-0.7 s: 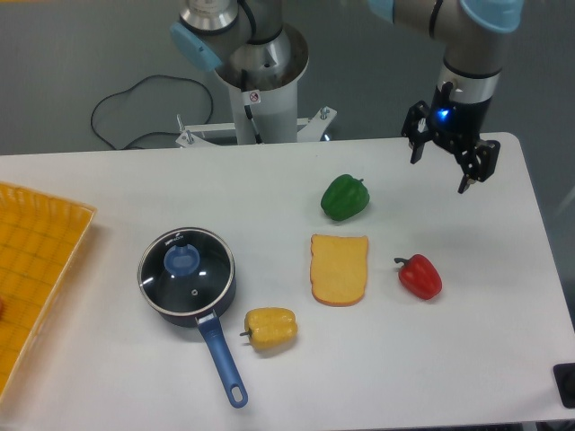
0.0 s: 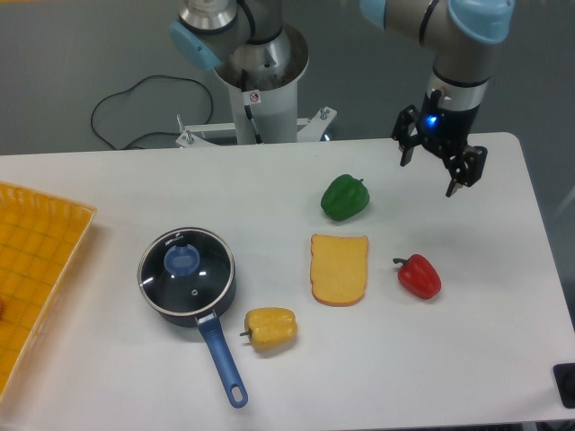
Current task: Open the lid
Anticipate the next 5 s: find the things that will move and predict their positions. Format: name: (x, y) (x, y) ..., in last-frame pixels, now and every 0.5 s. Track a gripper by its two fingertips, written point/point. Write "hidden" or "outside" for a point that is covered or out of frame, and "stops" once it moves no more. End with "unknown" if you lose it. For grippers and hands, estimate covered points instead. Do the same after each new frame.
gripper: (451, 192)/(409, 164) (440, 193)/(396, 168) (417, 202)/(368, 185) (330, 241)/(277, 239) (263, 238)/(212, 246) (227, 234)/(178, 249) (213, 248)/(164, 262) (206, 253)/(157, 266) stops

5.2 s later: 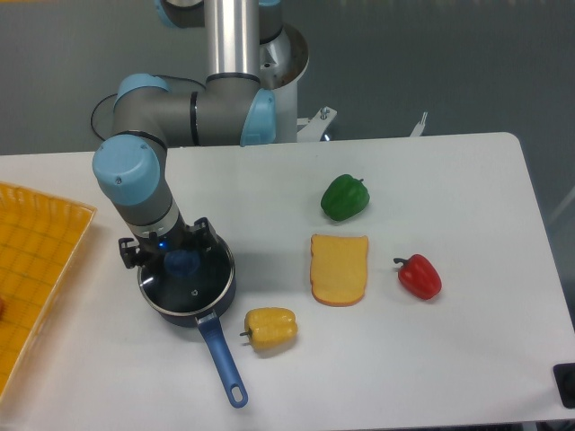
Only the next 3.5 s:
glass lid with blue knob: (186, 270) (186, 270) (186, 270) (185, 269) (182, 267) (181, 264) (184, 258) (199, 259)
gripper: (203, 255)/(155, 268) (202, 257)/(155, 270) (204, 258)/(157, 270) (197, 260)/(165, 269) (195, 261)/(165, 269) (195, 253)/(164, 256) (199, 252)/(169, 246) (219, 257)/(192, 245)

